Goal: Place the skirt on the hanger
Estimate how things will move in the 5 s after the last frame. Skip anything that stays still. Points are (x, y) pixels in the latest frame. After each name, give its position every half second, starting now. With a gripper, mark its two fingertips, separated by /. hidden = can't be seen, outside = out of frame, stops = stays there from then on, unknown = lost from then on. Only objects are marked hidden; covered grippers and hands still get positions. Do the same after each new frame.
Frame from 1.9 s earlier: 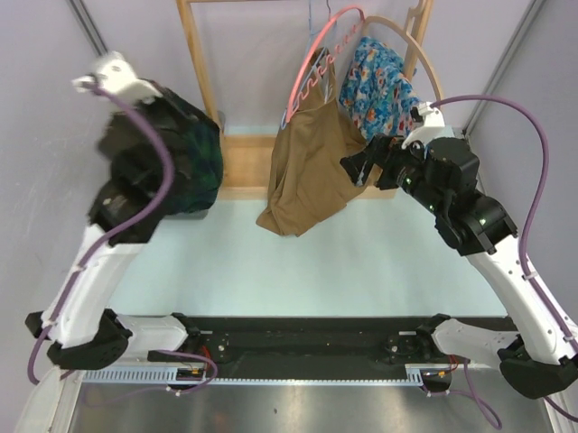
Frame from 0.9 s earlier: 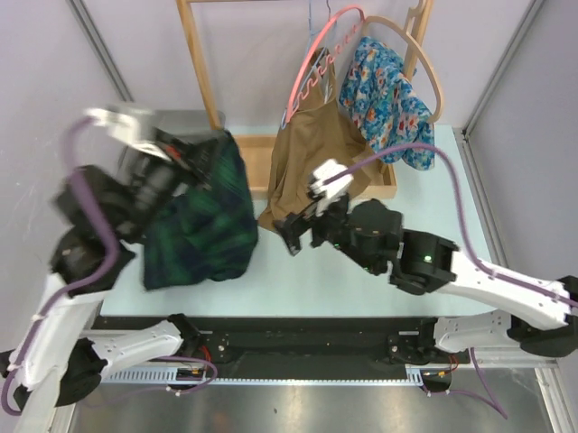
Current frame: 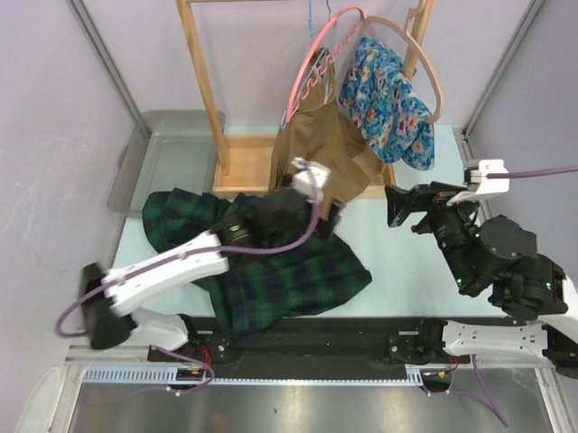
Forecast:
green plaid skirt: (257, 257) (257, 257) (257, 257) (257, 257) (257, 254) (263, 250) (266, 251) (269, 252) (272, 250) (269, 224) (281, 226)
robot's left gripper: (308, 199)/(339, 216) (210, 244)/(242, 239) (158, 268)/(185, 245) (154, 259)/(180, 236) (169, 252)/(196, 232) (208, 249)/(234, 240) (195, 256)/(221, 247) (200, 249)/(218, 244) (208, 249)/(208, 249) (192, 184)/(192, 184) (180, 165)/(180, 165)
robot's right gripper: (384, 185)/(427, 182) (281, 241)/(311, 223) (232, 315)/(255, 288) (233, 320)/(256, 295) (265, 292)/(265, 292) (309, 268)/(309, 268) (316, 272)/(316, 272) (321, 270)/(321, 270) (326, 268)/(326, 268) (348, 231)/(348, 231) (374, 179)/(374, 179)

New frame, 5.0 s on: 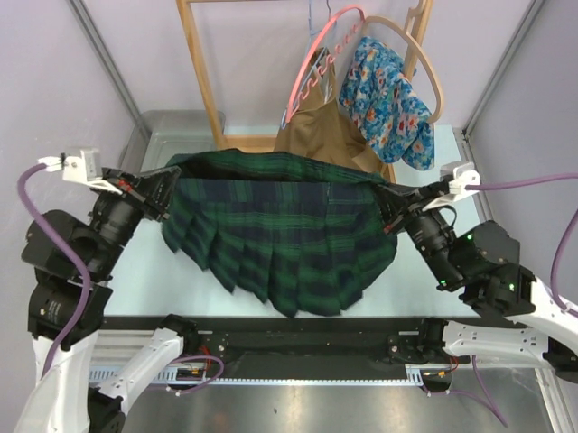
green plaid skirt: (280, 227) (296, 215) (302, 246) (306, 255) stops
pink plastic hanger: (322, 60) (322, 60) (322, 60) (322, 60) (322, 60) (323, 60) (328, 60) (339, 60) (342, 57) (342, 52) (342, 47)
robot's left gripper: (177, 164)/(177, 164) (202, 168)/(202, 168) (216, 214)/(216, 214) (231, 230)/(231, 230) (244, 231)/(244, 231) stops
robot's right gripper: (373, 180)/(373, 180) (373, 176)/(373, 176) (356, 217)/(356, 217) (342, 211)/(372, 212) (299, 131)/(330, 126) (270, 87)/(299, 85) (301, 83)/(327, 85) (325, 82)/(337, 83) (321, 72)/(330, 72) (326, 72)/(329, 72) (324, 62)/(327, 62)

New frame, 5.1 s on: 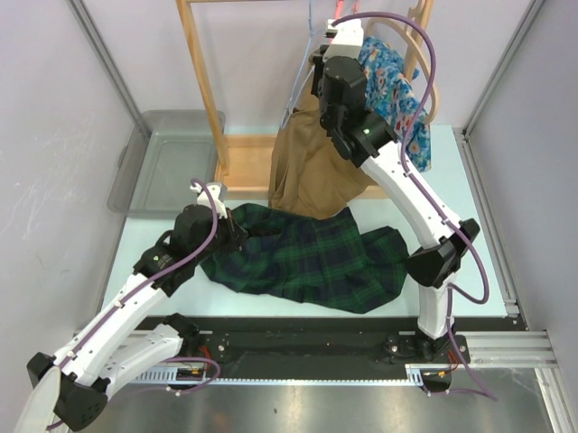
green plaid skirt: (307, 258) (307, 258) (307, 258) (307, 258) (307, 258) (307, 258) (305, 258) (301, 259) (295, 260) stops
pink plastic hanger: (342, 47) (369, 85) (381, 170) (345, 230) (311, 253) (307, 243) (287, 243) (273, 242) (267, 243) (266, 234) (268, 232)
robot's left gripper: (246, 233)/(246, 233) (244, 231)/(244, 231) (231, 231)/(231, 231) (227, 235)/(227, 235) (227, 238)/(227, 238) (226, 238)/(226, 238) (225, 236)/(225, 236) (234, 236)/(234, 236) (239, 225)/(246, 227) (229, 223)/(245, 227) (213, 217)/(222, 220)
robot's right gripper: (324, 63)/(327, 63) (362, 105)/(366, 105) (394, 201)/(397, 199) (372, 271)/(373, 268) (341, 265)/(341, 262) (339, 256)/(339, 253) (319, 251)/(319, 248) (302, 249)/(302, 247) (297, 252)/(298, 251) (301, 246)/(301, 244) (304, 244)/(304, 242)

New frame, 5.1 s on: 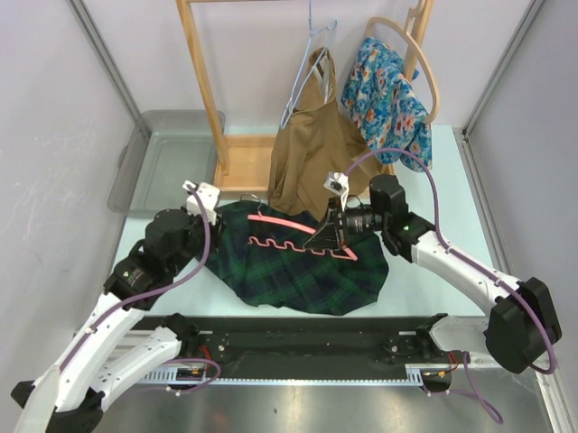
green plaid skirt: (294, 259) (294, 260) (294, 261) (293, 262) (290, 264) (285, 269) (279, 275) (273, 275) (271, 274) (271, 274) (274, 270)
pink plastic hanger: (268, 232) (271, 237) (276, 239) (277, 244) (277, 255) (275, 258) (273, 259) (244, 247) (226, 238) stops
robot's left gripper: (215, 219)/(226, 223) (235, 226)/(244, 235) (244, 231)/(253, 243) (229, 223)/(244, 242) (246, 236)/(253, 247) (254, 255)/(255, 256) (251, 254)/(252, 256) (214, 242)/(216, 243) (203, 235)/(206, 236) stops
robot's right gripper: (304, 244)/(304, 243) (307, 251)/(306, 249) (309, 259)/(309, 258) (315, 264)/(314, 263) (320, 267)/(318, 266) (321, 265)/(320, 264) (314, 241)/(315, 227) (324, 209)/(340, 205) (292, 229)/(306, 220) (284, 228)/(286, 227) (299, 215)/(299, 215)

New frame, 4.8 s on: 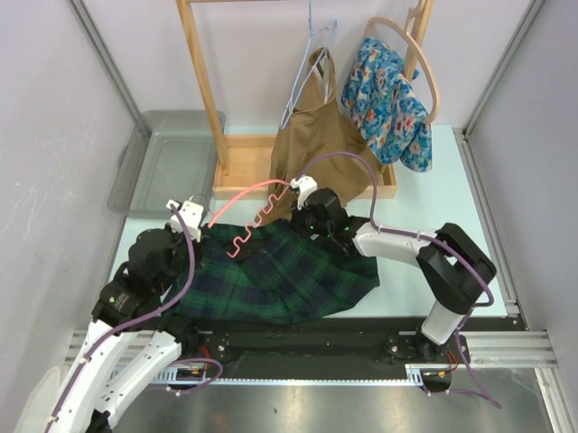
green plaid skirt: (271, 274) (278, 264) (282, 259) (284, 258) (285, 258) (285, 257) (285, 256) (288, 257) (289, 258) (292, 260) (291, 266)
pink plastic hanger: (225, 236) (234, 235) (241, 236) (246, 240) (250, 245) (251, 245) (252, 246) (257, 249) (261, 251) (268, 252) (272, 259)
robot's left gripper: (204, 234)/(207, 235) (208, 231)/(210, 232) (222, 234)/(224, 235) (224, 235)/(226, 236) (225, 242)/(226, 243) (223, 242)/(225, 243) (223, 242)/(225, 243) (231, 246)/(233, 248) (236, 251)/(238, 252) (242, 251)/(243, 253) (252, 256)/(253, 258)
robot's right gripper: (290, 224)/(290, 224) (322, 205)/(322, 205) (345, 195)/(345, 195) (347, 194)/(347, 194) (350, 196)/(350, 196) (354, 195)/(354, 195) (351, 200)/(351, 200) (355, 195)/(355, 195) (346, 202)/(346, 202) (364, 197)/(364, 197) (337, 218)/(337, 218)

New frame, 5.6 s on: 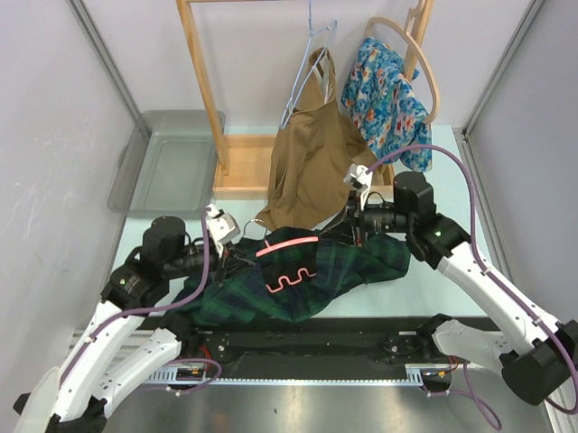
green plaid skirt: (289, 275) (289, 275) (288, 277) (294, 275) (299, 277) (299, 278) (299, 278) (299, 280) (300, 284) (310, 278) (317, 269)
pink plastic hanger: (275, 269) (278, 270) (280, 272) (280, 273) (281, 274) (281, 276) (282, 277) (282, 276) (283, 275) (302, 241) (311, 231)
robot's left gripper: (253, 260)/(254, 262) (259, 260)/(260, 262) (263, 258)/(264, 260) (263, 261)/(264, 263) (265, 263)/(265, 265) (265, 264)/(266, 267) (266, 266)/(266, 268) (266, 267)/(267, 269) (265, 261)/(266, 263) (224, 206)/(249, 224) (222, 225)/(248, 234)
robot's right gripper: (319, 235)/(320, 233) (315, 239)/(315, 239) (298, 246)/(299, 245) (320, 232)/(328, 217) (358, 244)/(364, 237) (350, 264)/(355, 253) (352, 260)/(360, 244) (341, 270)/(347, 257) (339, 267)/(340, 264) (359, 238)/(361, 234) (366, 230)/(369, 227)

